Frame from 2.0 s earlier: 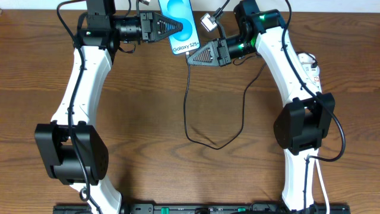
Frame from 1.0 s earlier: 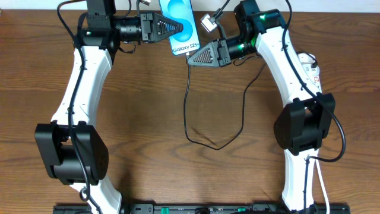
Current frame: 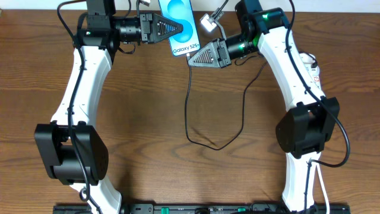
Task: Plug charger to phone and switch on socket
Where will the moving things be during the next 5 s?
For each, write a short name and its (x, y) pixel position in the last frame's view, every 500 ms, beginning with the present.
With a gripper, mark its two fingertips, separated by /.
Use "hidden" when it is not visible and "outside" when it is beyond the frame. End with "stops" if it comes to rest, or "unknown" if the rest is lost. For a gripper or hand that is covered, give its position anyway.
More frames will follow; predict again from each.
robot's right gripper: (188, 63)/(188, 63) (188, 64)/(188, 64) (186, 65)/(186, 65) (185, 66)/(185, 66) (187, 64)/(187, 64) (188, 62)/(188, 62) (192, 71)/(192, 71) (208, 63)/(208, 63) (205, 70)/(205, 70) (194, 71)/(194, 71) (190, 69)/(190, 69)

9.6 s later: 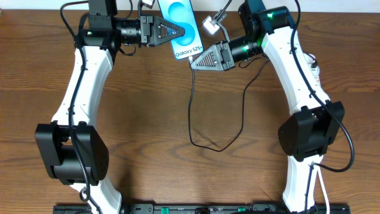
blue Galaxy phone: (180, 28) (179, 27) (179, 27) (179, 27) (179, 26) (178, 26) (173, 23) (173, 23) (180, 26) stops
robot's left gripper: (184, 31)/(184, 31) (183, 31)/(183, 30) (182, 30)/(183, 30) (182, 30)/(183, 30) (182, 30)/(182, 30) (182, 30)/(182, 30) (178, 27)/(178, 27) (177, 27)/(177, 27) (184, 30)/(184, 30) stops
robot's right gripper: (190, 67)/(190, 67) (189, 66)/(189, 66) (189, 65)/(189, 65) (190, 65)/(190, 65) (191, 63)/(191, 63) (191, 61)/(191, 61) (189, 55)/(189, 55) (189, 55)/(190, 55) (188, 61)/(189, 61) stops

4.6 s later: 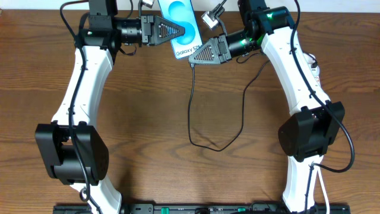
blue Galaxy phone: (181, 27) (181, 26) (164, 40) (123, 74) (113, 79) stops
black charger cable: (243, 118) (245, 124) (246, 127) stops
robot's left gripper: (184, 30)/(184, 30) (183, 30)/(183, 30) (173, 38)/(174, 37) (122, 67)/(123, 67) (110, 73)/(111, 73) stops
robot's right gripper: (188, 61)/(188, 61) (187, 59)/(189, 59) (189, 71)/(199, 69) (172, 85)/(189, 80) (167, 87)/(182, 84) (165, 101)/(175, 100) (170, 101)/(173, 101) stops

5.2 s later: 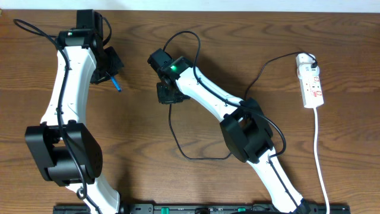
blue Galaxy phone: (113, 79) (113, 79) (114, 78) (121, 59) (137, 10) (165, 17) (171, 21) stops
black charger cable: (247, 127) (247, 127) (247, 127) (247, 125) (247, 121) (245, 119) (242, 117) stops
robot's left gripper: (111, 74)/(111, 73) (111, 74)/(112, 73) (111, 74)/(112, 73) (129, 57)/(130, 57) (138, 8)/(138, 8) (165, 15)/(165, 15) (173, 22)/(173, 22) stops
robot's right gripper: (171, 99)/(173, 99) (171, 100)/(174, 99) (171, 99)/(172, 99) (162, 96)/(162, 96) (179, 68)/(179, 68) (182, 62)/(182, 62) (190, 68)/(190, 68) (190, 68)/(190, 68) (186, 63)/(186, 63) stops

